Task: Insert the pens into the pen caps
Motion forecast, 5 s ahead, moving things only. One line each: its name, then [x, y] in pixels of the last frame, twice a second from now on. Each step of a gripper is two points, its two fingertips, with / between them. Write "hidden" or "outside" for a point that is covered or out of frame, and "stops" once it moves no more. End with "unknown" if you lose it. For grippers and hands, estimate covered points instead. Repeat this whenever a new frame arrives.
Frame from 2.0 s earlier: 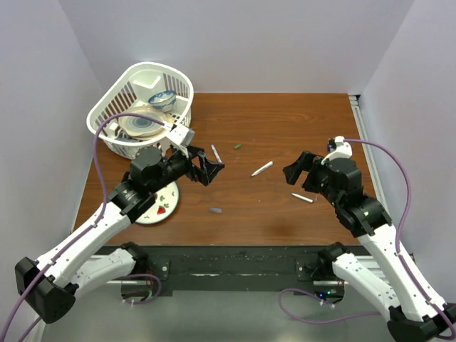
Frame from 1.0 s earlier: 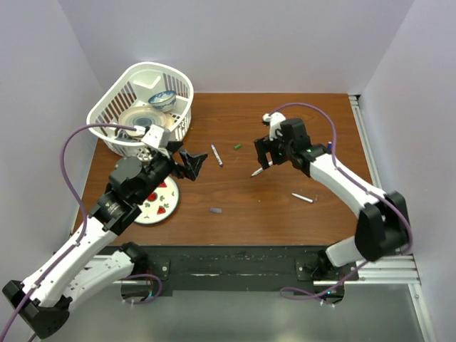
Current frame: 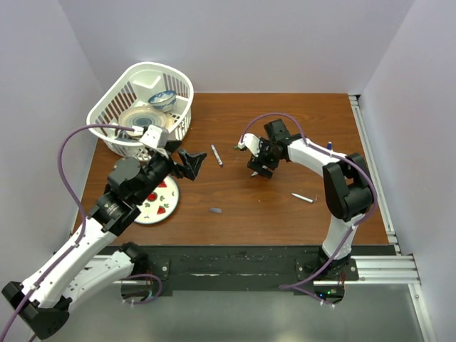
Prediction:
white pen with green end: [262, 169] [261, 167] [258, 168] [257, 175] [246, 172] [244, 168] [240, 171] [238, 173] [237, 178] [239, 180] [217, 160]
robot's left gripper: [181, 142]/[205, 152] [179, 141]/[203, 152] [175, 139]/[199, 148] [183, 152]/[204, 154] [220, 170]/[230, 175] [238, 178]/[244, 184] [244, 182]/[245, 182] [242, 185]/[242, 185] [241, 190]/[242, 194] [244, 188]/[244, 188] [224, 168]/[225, 168]
robot's right gripper: [261, 173]/[267, 157] [260, 169]/[263, 159] [257, 168]/[258, 167] [256, 174]/[258, 174] [246, 170]/[247, 170] [243, 166]/[244, 166] [239, 170]/[240, 170] [235, 170]/[238, 170] [234, 168]/[234, 168] [235, 168]/[235, 168] [246, 158]/[256, 157]

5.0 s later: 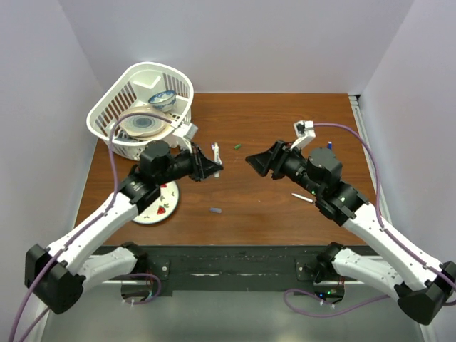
white pen with green end: [217, 160] [182, 168] [182, 174] [182, 174] [182, 174] [180, 174] [180, 173] [179, 173] [179, 173] [183, 172] [211, 174]
green pen cap: [237, 147] [237, 147] [237, 147] hidden hidden hidden [241, 157] hidden hidden hidden hidden
robot's left gripper: [221, 167]/[222, 167] [185, 172]/[186, 172] [185, 177]/[186, 178] [186, 177]/[187, 178] [185, 177]/[186, 178] [184, 177]/[185, 177] [184, 176]/[185, 177] [183, 176]/[184, 176] [183, 176]/[184, 176] [185, 176]/[186, 177] [221, 175]/[222, 176]
robot's right gripper: [248, 157]/[258, 156] [255, 144]/[271, 146] [237, 135]/[251, 139] [238, 141]/[248, 144] [237, 143]/[245, 145] [237, 143]/[243, 144] [241, 150]/[244, 151] [240, 158]/[246, 158] [241, 157]/[245, 157] [240, 159]/[242, 159] [261, 176]/[262, 176]

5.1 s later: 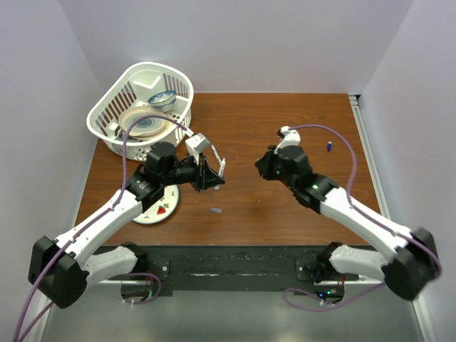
white pen with green end: [220, 174] [223, 178] [224, 178] [224, 178] [224, 178] [224, 179] [224, 177] [228, 167] [241, 184] [246, 197] [248, 202]
green pen cap: hidden [241, 151] [235, 150] [232, 149] [229, 151] [227, 156] [227, 157] [228, 148] [244, 166] [251, 180] hidden
robot's left gripper: [223, 180]/[224, 180] [227, 184]/[227, 185] [227, 185]/[228, 185] [227, 185]/[228, 185] [227, 184]/[228, 185] [228, 185]/[228, 186] [230, 184]/[230, 185] [232, 172]/[233, 173] [245, 189]/[245, 190] [251, 208]/[251, 209] [251, 210]/[251, 211]
robot's right gripper: [257, 163]/[259, 163] [241, 152]/[242, 152] [234, 151]/[235, 151] [231, 151]/[232, 150] [229, 153]/[230, 153] [226, 159]/[227, 158] [226, 162]/[227, 162] [235, 181]/[238, 179] [249, 181]/[261, 173] [243, 186]/[255, 174] [246, 185]/[254, 175]

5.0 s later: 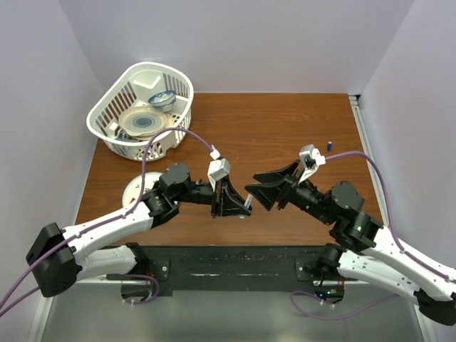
white pen with green end: [248, 202] [249, 202] [250, 205] [252, 209] [252, 210] [250, 208] [247, 203] [245, 185] [246, 172] [247, 178] [245, 182]
green pen cap: hidden hidden [256, 191] [258, 196] [258, 196] [257, 195] [256, 190] [251, 170] [247, 156] [247, 163] [243, 168]
robot's left gripper: [251, 210]/[251, 211] [251, 210]/[251, 211] [251, 214]/[250, 215] [253, 217]/[253, 218] [254, 217]/[254, 218] [251, 216]/[251, 217] [248, 211]/[248, 212] [251, 200]/[251, 201] [242, 170]/[242, 171] [247, 187]/[248, 187] [245, 193]/[246, 193]
robot's right gripper: [246, 185]/[253, 175] [247, 187]/[249, 183] [246, 195]/[246, 194] [248, 199]/[249, 198] [249, 200]/[250, 200] [249, 201]/[249, 200] [245, 196]/[245, 195] [248, 182]/[250, 180] [265, 175]/[277, 168] [269, 195]/[285, 188] [274, 196]/[290, 190]

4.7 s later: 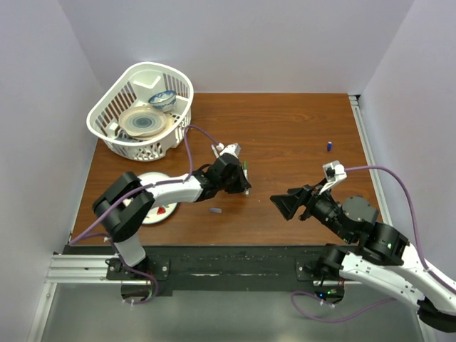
white pen with green end: [246, 180] [244, 184] [243, 188] stops
green pen cap: [244, 166] [242, 170] [241, 175] stops
white pen with purple ends: [217, 155] hidden hidden [217, 155] [217, 155] [217, 155] [217, 167] [226, 179] [233, 184] stops
robot's left gripper: [247, 186]/[249, 186] [242, 195]/[244, 194] [237, 195]/[244, 194] [212, 155]/[220, 153] [209, 156]/[218, 155] [213, 158]/[218, 158] [211, 174]/[211, 174] [226, 187]/[226, 187] [232, 188]/[232, 188] [233, 191]/[233, 191] [234, 194]/[234, 195]
robot's right gripper: [271, 196]/[286, 189] [274, 197]/[290, 191] [273, 198]/[289, 192] [268, 199]/[284, 193] [265, 199]/[281, 192] [266, 198]/[282, 192] [261, 195]/[277, 192] [240, 185]/[253, 184] [233, 182]/[243, 183] [234, 180]/[234, 180] [228, 182]/[229, 182]

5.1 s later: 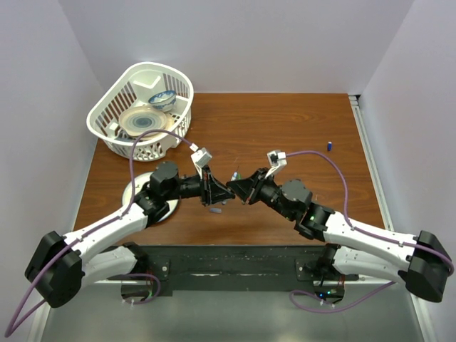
white pen with purple ends: [230, 188] [214, 174] [190, 164] [180, 168] [175, 166] stops
grey-purple pen cap: [215, 210] [215, 210] [215, 210] [215, 210] [215, 210] [214, 209] [214, 210] [215, 212] [245, 218] [266, 202] [266, 197]
robot's left gripper: [234, 194]/[235, 195] [217, 169]/[218, 169] [195, 170]/[197, 171] [183, 170]/[184, 171] stops
robot's right gripper: [228, 183]/[228, 183] [236, 187]/[245, 184] [225, 206]/[235, 204] [215, 204]/[222, 207] [218, 209]/[227, 216] [215, 205]/[223, 213] [213, 205]/[219, 211] [215, 207]/[217, 209] [244, 206]/[246, 207] [265, 193]/[267, 192] [264, 190]/[267, 190]

